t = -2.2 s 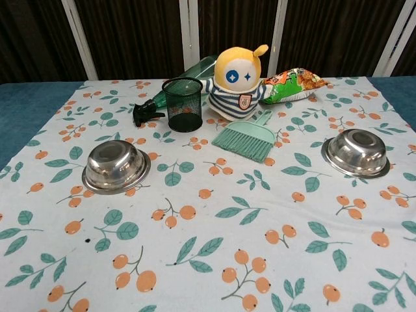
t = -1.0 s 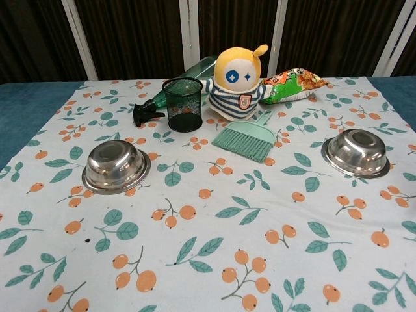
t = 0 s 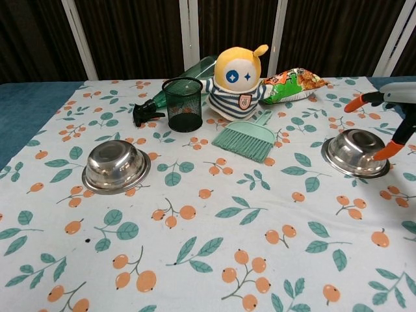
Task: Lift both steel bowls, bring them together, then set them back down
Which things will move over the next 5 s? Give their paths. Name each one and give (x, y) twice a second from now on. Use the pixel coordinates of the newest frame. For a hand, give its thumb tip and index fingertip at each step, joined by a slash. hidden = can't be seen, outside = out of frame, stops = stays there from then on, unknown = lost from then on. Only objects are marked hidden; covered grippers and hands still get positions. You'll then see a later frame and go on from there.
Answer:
steel bowl: (356, 153) (356, 154) (355, 155) (353, 154) (357, 144) (385, 118) (410, 101) (415, 98) stops
left robot hand: outside outside outside outside outside outside (45, 156)/(77, 104) (99, 173)/(124, 124) (114, 187)/(137, 140) (116, 192)/(138, 149) (118, 191)/(138, 149)
right robot hand: (375, 157)/(346, 110) (371, 171)/(344, 128) (360, 175)/(337, 134) (357, 172)/(334, 132) (362, 162)/(338, 122) (391, 137)/(366, 95) (415, 118)/(394, 77) (415, 114)/(408, 73) outside outside outside

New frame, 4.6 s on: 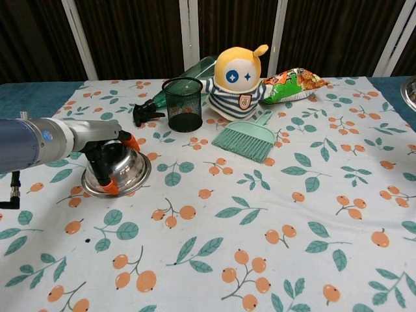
steel bowl: (116, 170) (117, 170) (124, 147) (133, 108) (136, 72) (144, 43) (168, 35) (180, 42) (185, 46) stops
steel bowl: (415, 97) (415, 96) (415, 94) (402, 76) (367, 47) (325, 23) (280, 24) (247, 31) (228, 43) (227, 45) (228, 47)
left robot hand: (116, 192)/(138, 150) (119, 191)/(138, 149) (128, 167)/(142, 124) (142, 110)/(134, 82) (141, 62)/(131, 48) (143, 25)/(135, 22) (168, 14)/(159, 17) (185, 25)/(175, 23) (193, 32)/(180, 28) stops
right robot hand: outside outside (415, 111)/(414, 71) (409, 98)/(390, 51) (371, 59)/(363, 23) (325, 23)/(332, 0) (275, 23)/(286, 0) (239, 33)/(255, 4) (219, 47)/(235, 10) (219, 50)/(235, 12) (219, 53)/(236, 15)

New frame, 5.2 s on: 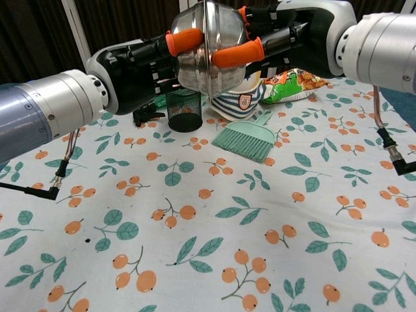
steel bowl: (192, 50) (187, 49) (191, 50) (150, 44) (86, 94) (78, 135) (117, 157) (133, 166) stops
steel bowl: (225, 49) (229, 48) (235, 47) (296, 34) (341, 99) (338, 126) (333, 148) (332, 158) stops
left robot hand: (201, 36)/(183, 30) (195, 34)/(180, 29) (200, 38)/(183, 30) (159, 45)/(144, 14) (92, 110)/(102, 64) (89, 153)/(94, 111) (127, 166)/(130, 123) (118, 140)/(126, 90) (70, 106)/(81, 44) outside outside
right robot hand: (214, 58)/(232, 18) (218, 55)/(235, 19) (226, 51)/(242, 16) (291, 49)/(301, 3) (356, 121)/(315, 71) (355, 149)/(313, 104) (352, 166)/(308, 119) (359, 142)/(323, 87) (384, 101)/(361, 36) outside outside

